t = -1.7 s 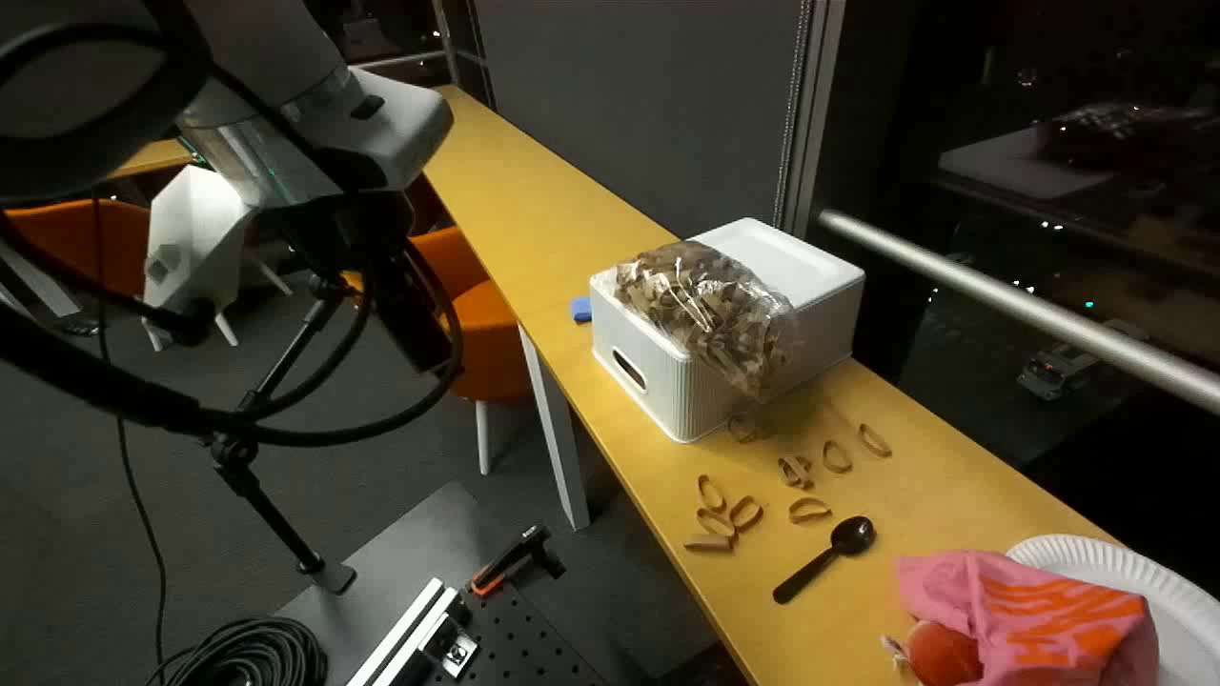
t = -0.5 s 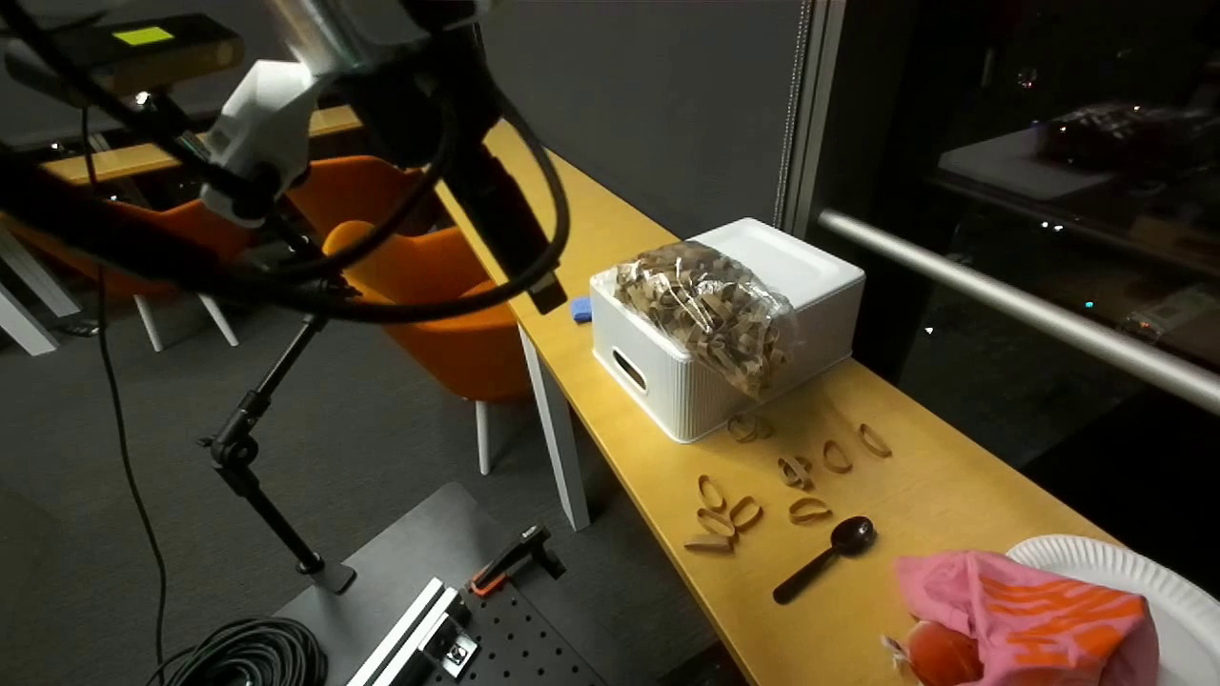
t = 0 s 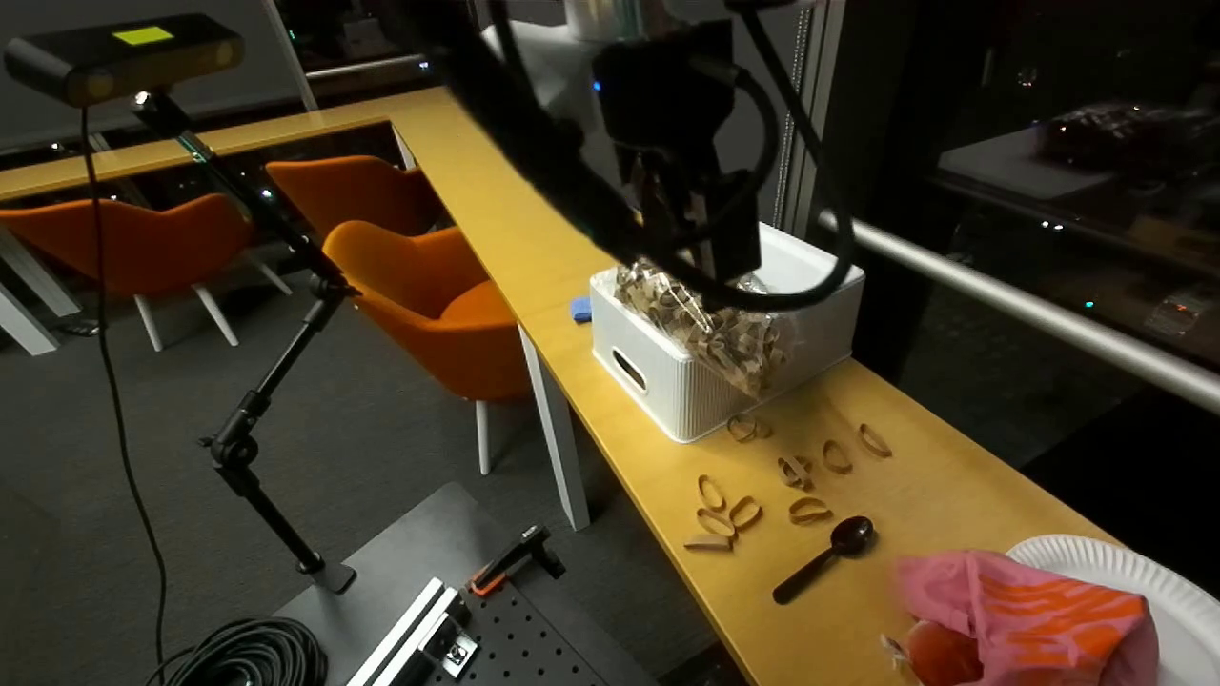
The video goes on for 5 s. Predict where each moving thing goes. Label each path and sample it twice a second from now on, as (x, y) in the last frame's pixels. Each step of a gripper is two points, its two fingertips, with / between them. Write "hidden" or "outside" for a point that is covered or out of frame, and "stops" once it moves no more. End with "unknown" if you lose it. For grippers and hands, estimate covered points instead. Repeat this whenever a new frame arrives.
black two-finger gripper: (715, 307)/(671, 276) (781, 384)/(726, 337) (793, 431)/(742, 379) (801, 429)/(744, 377) (805, 422)/(742, 372) (781, 389)/(715, 345) (747, 364)/(677, 326) (733, 298)/(652, 285) (734, 274)/(654, 276) (735, 254)/(659, 270) (723, 258)/(654, 280)

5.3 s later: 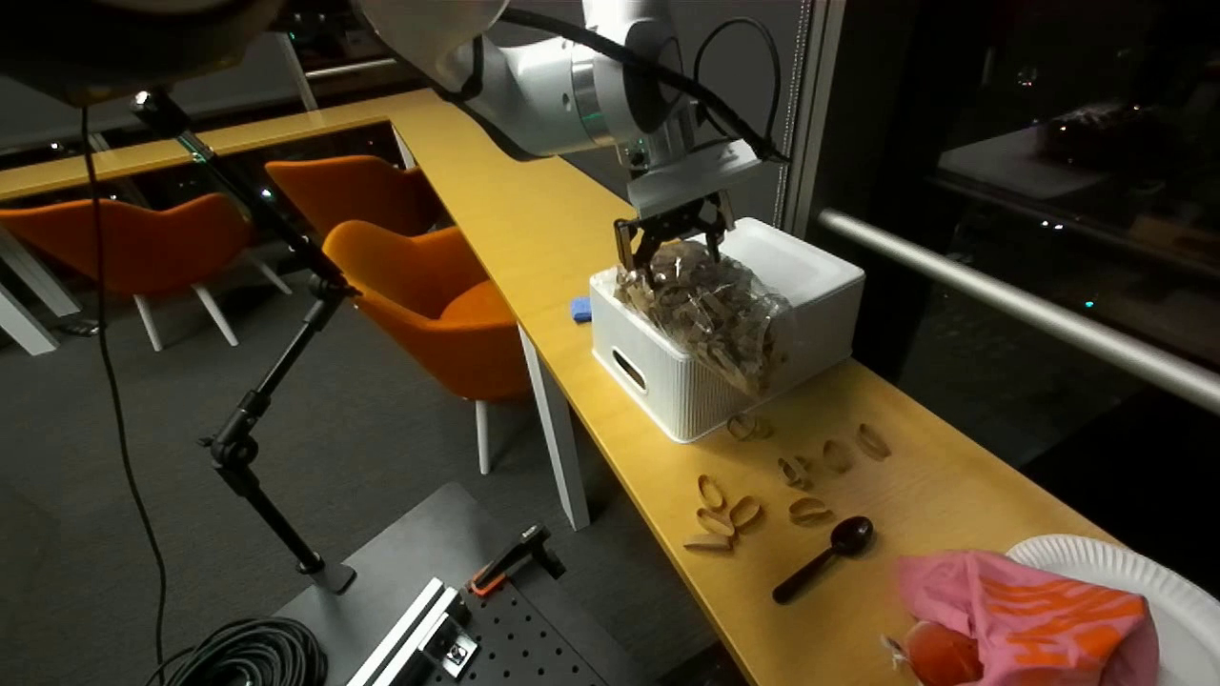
clear plastic bag of rubber bands: (703, 313) (705, 313) (706, 307) (698, 293) (681, 274) stops
black two-finger gripper: (715, 263)/(650, 288) (702, 272)/(667, 286) (692, 271)/(676, 278) (678, 261)/(669, 264) (663, 244)/(653, 247) (693, 215)/(657, 224) (722, 185)/(661, 202) (742, 202)/(663, 215) (745, 312)/(663, 299) (743, 413)/(661, 376) (732, 466)/(658, 420)

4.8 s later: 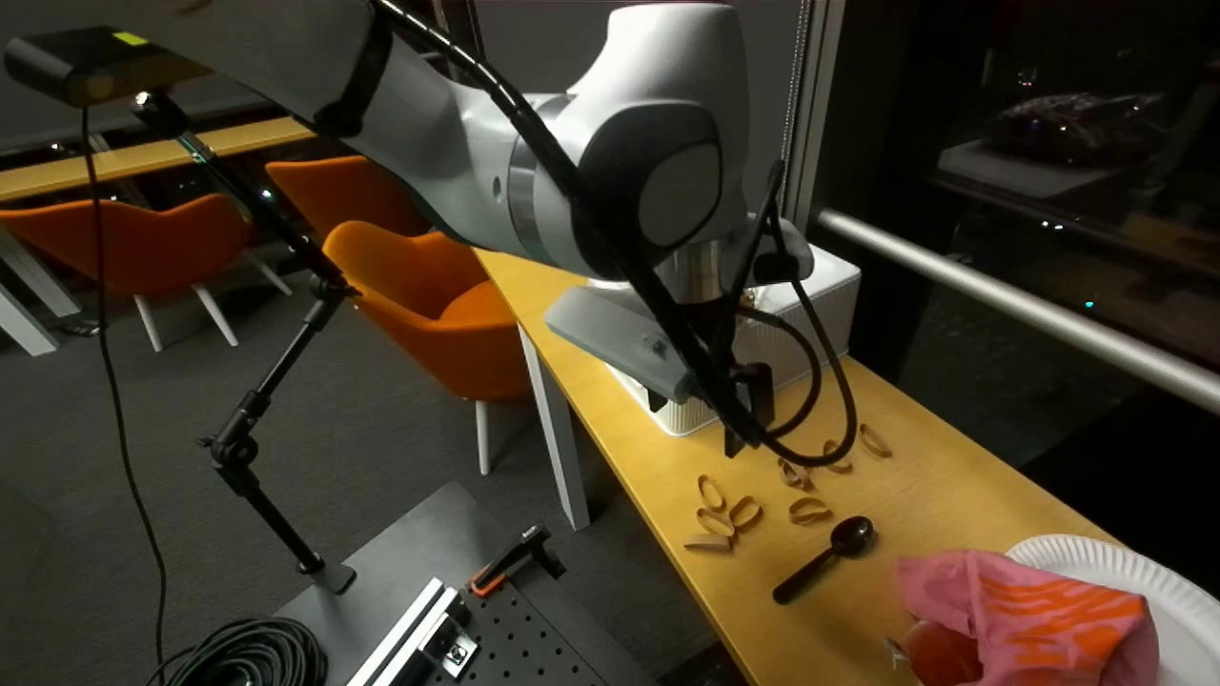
tan rubber band: (715, 522) (715, 522) (715, 522) (715, 522) hidden hidden hidden (730, 527) (749, 514) (765, 504) (767, 507)
tan rubber band: (745, 513) (745, 513) (745, 513) (745, 513) hidden hidden hidden (749, 518) (762, 510) (776, 501) hidden
black two-finger gripper: (730, 454)/(654, 408) (735, 484)/(663, 438) (739, 515)/(672, 467) (738, 539)/(677, 488) (739, 555)/(682, 501) (745, 555)/(700, 512) (738, 541)/(716, 520) (738, 530)/(728, 521) (757, 515)/(747, 508) (781, 513)/(762, 497) (801, 532)/(761, 496)

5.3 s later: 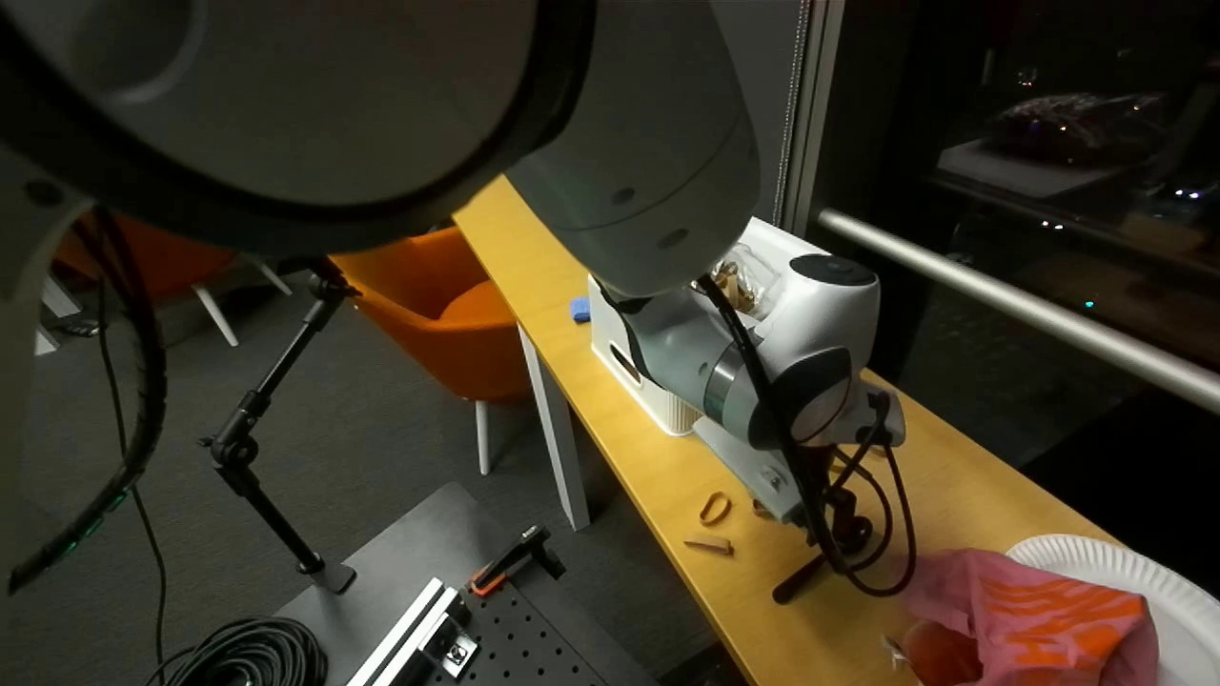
tan rubber band: (768, 509) (774, 511) (780, 513) (786, 513) (792, 489) (795, 467) hidden hidden hidden hidden hidden
black two-finger gripper: (812, 541)/(761, 495) (807, 534)/(769, 501) (802, 527)/(778, 506) (797, 518)/(786, 509) (802, 492)/(791, 484) (798, 456)/(788, 448) (776, 404)/(767, 397) (761, 365)/(752, 358) (752, 340)/(743, 333) (743, 319)/(734, 311) (731, 313)/(722, 306)

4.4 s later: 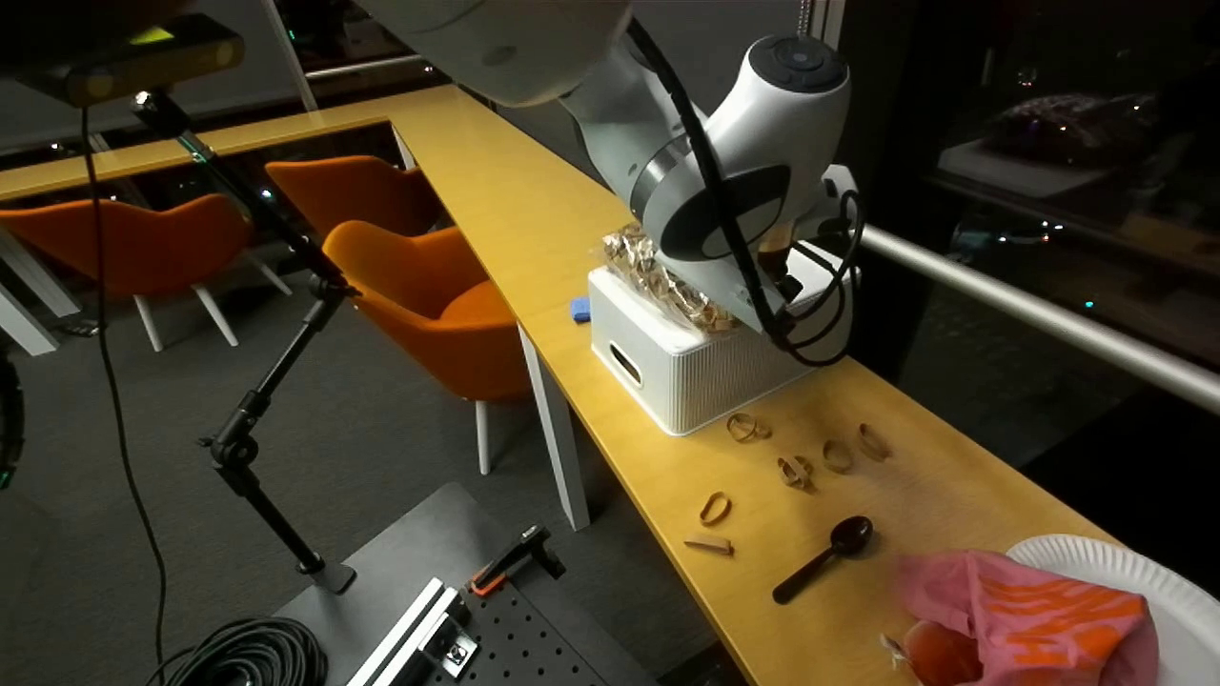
black two-finger gripper: (745, 320)/(736, 313) (733, 315)/(725, 307) (722, 309)/(714, 301) (711, 306)/(701, 296) (716, 311)/(690, 288) (736, 319)/(696, 283) (766, 351)/(719, 308) (803, 417)/(752, 373) (822, 467)/(768, 421) (811, 481)/(757, 432) (811, 487)/(758, 439)

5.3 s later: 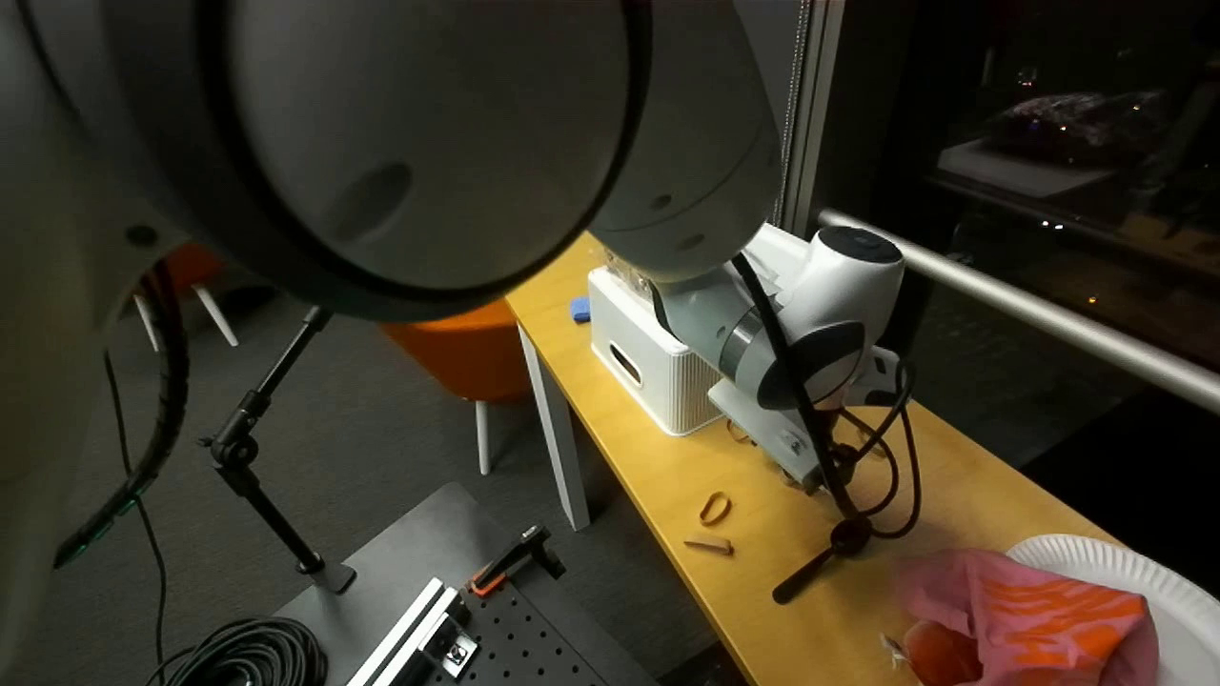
tangled tan rubber bands: (795, 473) (795, 473) (795, 473) (802, 458) hidden hidden hidden hidden (721, 300) stops
black two-finger gripper: (810, 492)/(759, 444) (808, 495)/(775, 462) (799, 484)/(789, 475) (804, 464)/(795, 457) (776, 366)/(767, 358) (744, 307)/(734, 299) (736, 300)/(726, 292) (732, 300)/(720, 290) (729, 302)/(708, 283) (746, 312)/(702, 271) (770, 343)/(719, 297)

